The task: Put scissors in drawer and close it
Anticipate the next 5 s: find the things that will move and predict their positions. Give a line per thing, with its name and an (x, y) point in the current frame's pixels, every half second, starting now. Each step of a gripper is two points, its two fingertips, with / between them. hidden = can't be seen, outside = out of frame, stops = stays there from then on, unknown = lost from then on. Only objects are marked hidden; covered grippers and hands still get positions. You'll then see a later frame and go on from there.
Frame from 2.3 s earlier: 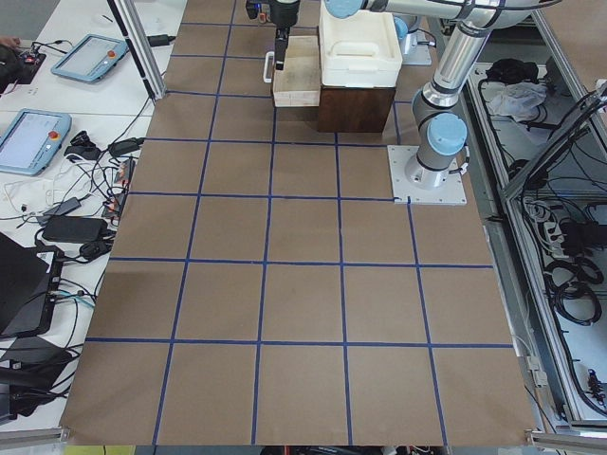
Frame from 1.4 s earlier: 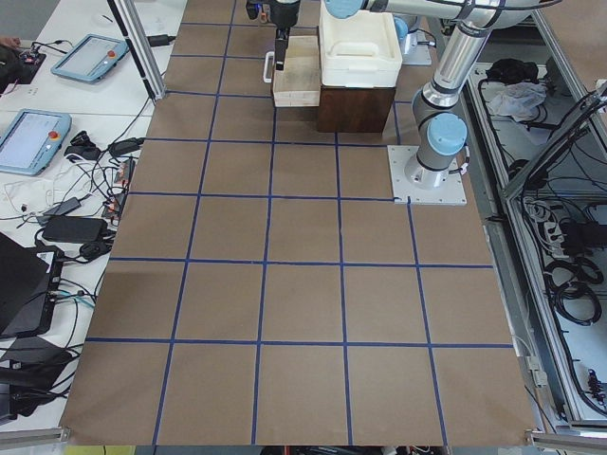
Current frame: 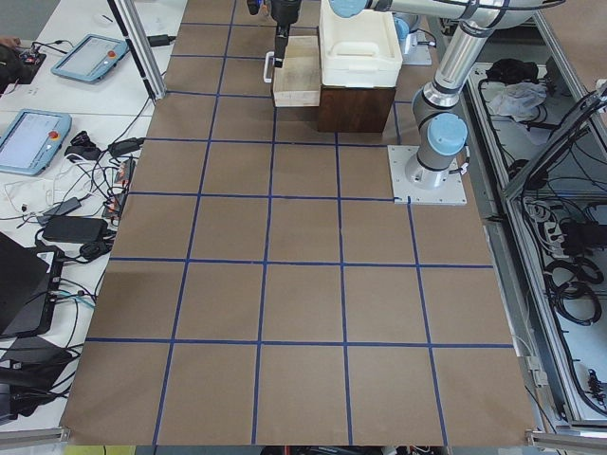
orange-handled scissors: hidden hidden hidden (294, 17) (294, 30) (293, 44) (293, 55) (293, 58) (293, 70) (293, 77) (293, 77)
left gripper: (279, 67)/(279, 62) (278, 69)/(278, 63) (277, 70)/(277, 64) (276, 71)/(277, 65) (276, 71)/(277, 66) (276, 72)/(276, 66) (276, 72)/(276, 67) (276, 73)/(276, 67) (274, 74)/(274, 69) (265, 74)/(265, 68) (247, 71)/(247, 66)
right gripper: outside outside outside (291, 15)/(296, 15) (290, 29)/(296, 29) (290, 42)/(297, 42) (289, 53)/(297, 53) (288, 53)/(299, 53) (284, 44)/(304, 44) (282, 39)/(307, 39) outside

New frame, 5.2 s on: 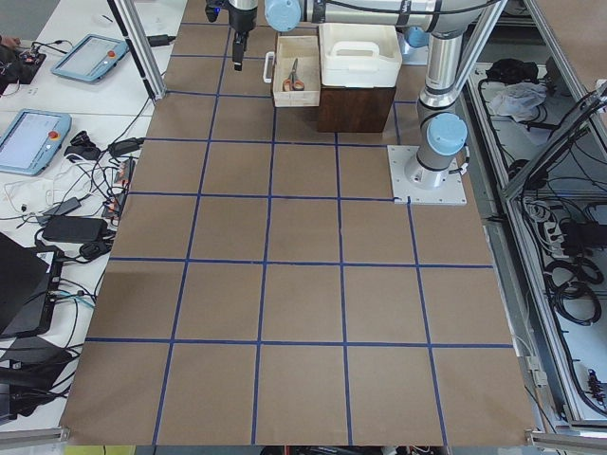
orange-handled scissors: (293, 77) (293, 77) (293, 77) (293, 77) (293, 77) (296, 77) (299, 77) (303, 77) stops
wooden drawer with white handle: (295, 71) (295, 71) (295, 71) (295, 71) (295, 71) (298, 71) (302, 71) (306, 71) (306, 71) stops
left gripper: (238, 70)/(238, 64) (232, 80)/(233, 72) (232, 87)/(233, 77) (242, 90)/(244, 76) (252, 93)/(255, 75) (257, 91)/(260, 73) (261, 89)/(264, 70) (266, 87)/(269, 68) (271, 85)/(274, 66) (276, 84)/(279, 65) (280, 85)/(283, 66)

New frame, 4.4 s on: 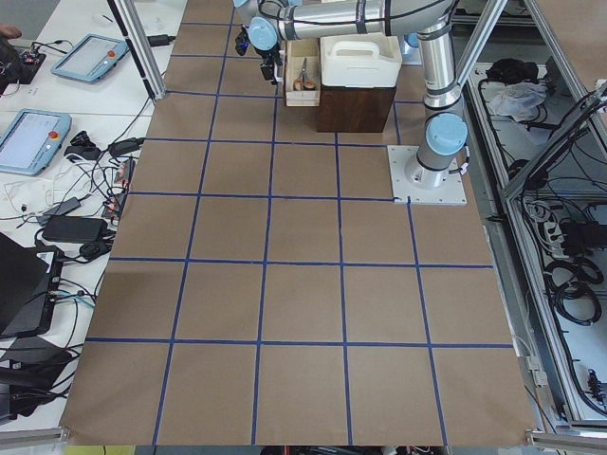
orange-handled scissors: (303, 77) (307, 77) (311, 77) (316, 77) (321, 77) hidden hidden hidden hidden hidden hidden
wooden drawer with white handle: (306, 71) (310, 71) (315, 71) (320, 71) (325, 71) (334, 71) (339, 71) stops
left gripper: (275, 84)/(278, 65) (280, 85)/(282, 66) (284, 85)/(287, 66) (290, 86)/(293, 66) (295, 86)/(298, 66) (305, 85)/(308, 65) (308, 83)/(310, 63) (302, 79)/(305, 59) (296, 76)/(300, 56) (292, 69)/(295, 52) (288, 61)/(290, 48)

